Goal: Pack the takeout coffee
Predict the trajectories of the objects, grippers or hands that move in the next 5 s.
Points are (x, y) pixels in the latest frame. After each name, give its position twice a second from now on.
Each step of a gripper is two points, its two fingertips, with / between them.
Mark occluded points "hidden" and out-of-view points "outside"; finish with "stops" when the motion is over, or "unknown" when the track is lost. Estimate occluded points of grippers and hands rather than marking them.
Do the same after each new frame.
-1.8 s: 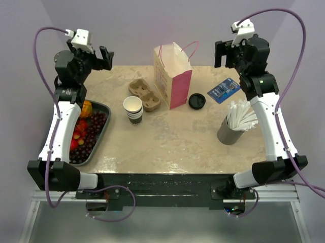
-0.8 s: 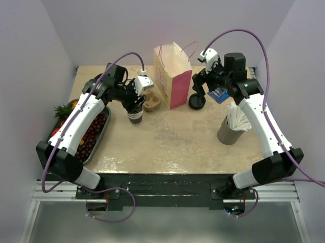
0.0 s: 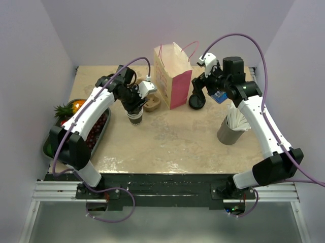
dark paper coffee cup: (134, 108) (134, 107) (134, 104) (134, 101) (135, 98) (139, 94) (153, 107) (167, 127) (171, 129) (174, 131) (175, 131)
robot's left gripper: (136, 107)/(139, 113) (137, 108)/(139, 111) (138, 109)/(138, 109) (135, 100)/(135, 100) (136, 97)/(136, 97) (139, 95)/(139, 95) (151, 100)/(151, 100) (171, 133)/(171, 133) (175, 133)/(175, 133) (176, 132)/(176, 136) (164, 106)/(166, 119)
robot's right gripper: (193, 92)/(207, 79) (194, 93)/(207, 80) (194, 93)/(207, 80) (194, 93)/(207, 81) (193, 93)/(207, 81) (193, 93)/(207, 81) (196, 90)/(211, 79) (211, 80)/(230, 73) (210, 81)/(228, 74) (209, 81)/(227, 74) (209, 77)/(227, 70)

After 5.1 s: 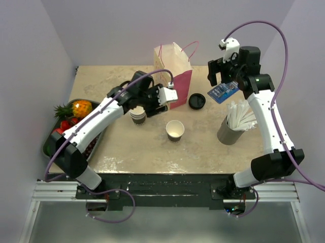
stack of paper cups: (137, 112) (137, 112) (132, 111) (124, 110) (120, 110) stops
robot's left gripper: (159, 101)/(161, 114) (152, 116)/(151, 126) (144, 115)/(143, 123) (135, 116)/(134, 124) (145, 116)/(144, 124) (151, 105)/(153, 114) (148, 103)/(152, 112) (146, 103)/(150, 112) stops
robot's right gripper: (209, 77)/(227, 70) (206, 76)/(224, 69) (206, 75)/(224, 68) (205, 76)/(223, 68) (204, 81)/(219, 71) (197, 107)/(199, 99) (203, 109)/(201, 103) (204, 108)/(202, 104) (203, 107)/(202, 105) stops

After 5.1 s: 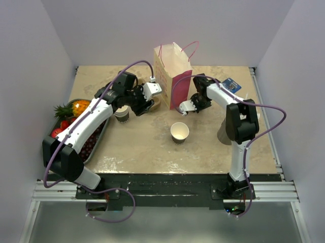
black plastic cup lid: (197, 101) (197, 101) (197, 98) (188, 97) (179, 105) (175, 110) (174, 112) (173, 111) (172, 113) (155, 142) (152, 149)
robot's left gripper: (145, 102)/(149, 111) (145, 102)/(149, 111) (146, 106)/(149, 115) (150, 105)/(152, 116) (166, 101)/(165, 113) (170, 101)/(169, 113) (173, 107)/(171, 114) (171, 110)/(171, 113) (172, 110)/(173, 114) (172, 118)/(174, 123) (148, 128)/(149, 137)
robot's right gripper: (203, 107)/(203, 107) (203, 106)/(203, 106) (202, 102)/(202, 102) (193, 101)/(193, 101) (185, 108)/(185, 108) (180, 113)/(180, 113) (177, 114)/(177, 114) (177, 111)/(177, 103) (187, 93)/(192, 87) (187, 105)/(192, 99) (188, 105)/(193, 98)

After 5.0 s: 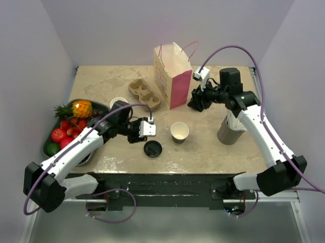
black plastic cup lid: (153, 149) (153, 149) (153, 148) (151, 147) (158, 121) (175, 109) (182, 117) (181, 123) (180, 127) stops
robot's left gripper: (147, 130)/(147, 140) (146, 149)/(144, 155) (149, 152)/(147, 157) (147, 155)/(147, 155) (155, 130)/(155, 130) (174, 115)/(174, 115) (180, 119)/(180, 119) (178, 125)/(178, 125) (179, 128)/(179, 128) (178, 127)/(178, 127) (177, 125)/(177, 125)
robot's right gripper: (188, 104)/(193, 97) (188, 105)/(193, 98) (188, 108)/(193, 101) (188, 108)/(193, 101) (188, 102)/(193, 96) (191, 95)/(198, 91) (190, 110)/(198, 105) (190, 123)/(197, 117) (187, 126)/(194, 120) (186, 126)/(193, 120) (187, 128)/(195, 124)

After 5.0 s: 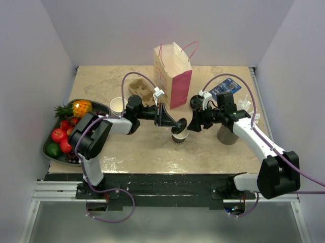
dark paper coffee cup: (179, 133) (179, 132) (179, 132) (179, 132) (180, 132) (182, 133) (182, 133) (183, 133) (184, 133) (186, 134) (188, 135)
black plastic cup lid: (179, 126) (179, 126) (179, 125) (178, 125) (179, 125) (179, 126) (180, 127) (181, 128) (184, 129) (186, 130) (188, 132)
robot's left gripper: (177, 125)/(177, 125) (176, 126)/(176, 126) (175, 124)/(175, 124) (173, 122)/(174, 123) (172, 122)/(173, 122) (172, 122)/(173, 123) (171, 124)/(172, 125) (172, 126)/(173, 127) (176, 126)/(177, 127) (177, 127)/(178, 129) (180, 129)/(181, 130)
robot's right gripper: (188, 128)/(195, 123) (186, 130)/(193, 126) (185, 131)/(193, 127) (185, 132)/(193, 128) (184, 131)/(191, 127) (182, 129)/(189, 126) (181, 128)/(189, 124) (182, 128)/(189, 125) (182, 129)/(189, 126) (185, 130)/(192, 125) (187, 132)/(195, 127)

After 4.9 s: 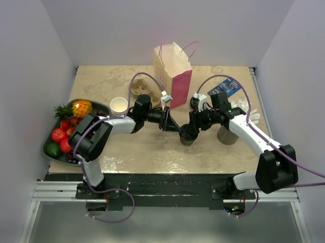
robot's left gripper: (180, 129)/(181, 131) (181, 126)/(181, 129) (181, 115)/(183, 122) (186, 121)/(187, 127) (187, 123)/(188, 129) (187, 124)/(188, 129) (188, 125)/(189, 130) (188, 126)/(189, 130) (188, 125)/(188, 129) (185, 121)/(185, 128) (180, 124)/(181, 132)
robot's right gripper: (187, 131)/(195, 127) (187, 128)/(195, 123) (190, 128)/(198, 120) (193, 137)/(201, 129) (192, 137)/(201, 129) (193, 137)/(201, 129) (194, 139)/(201, 130) (189, 140)/(196, 130) (189, 140)/(197, 130) (187, 131)/(195, 118) (188, 130)/(197, 119)

